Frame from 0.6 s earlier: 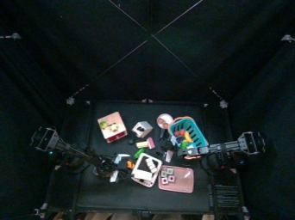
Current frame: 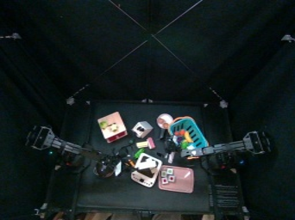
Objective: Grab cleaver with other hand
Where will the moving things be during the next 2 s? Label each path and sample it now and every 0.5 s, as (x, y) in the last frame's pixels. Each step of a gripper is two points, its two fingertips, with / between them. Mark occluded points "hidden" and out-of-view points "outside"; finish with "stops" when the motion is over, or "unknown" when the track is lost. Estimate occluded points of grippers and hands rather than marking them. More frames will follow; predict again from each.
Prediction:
white toy cleaver: (146, 165) (149, 160) stops
left gripper: (138, 168)/(137, 170) (136, 165)/(135, 168) (136, 163)/(134, 168) (135, 160)/(134, 167) (135, 158)/(133, 167)
right gripper: (165, 160)/(157, 154) (158, 169)/(157, 166) (156, 165)/(155, 163) (154, 162)/(154, 160) (152, 159)/(153, 157)

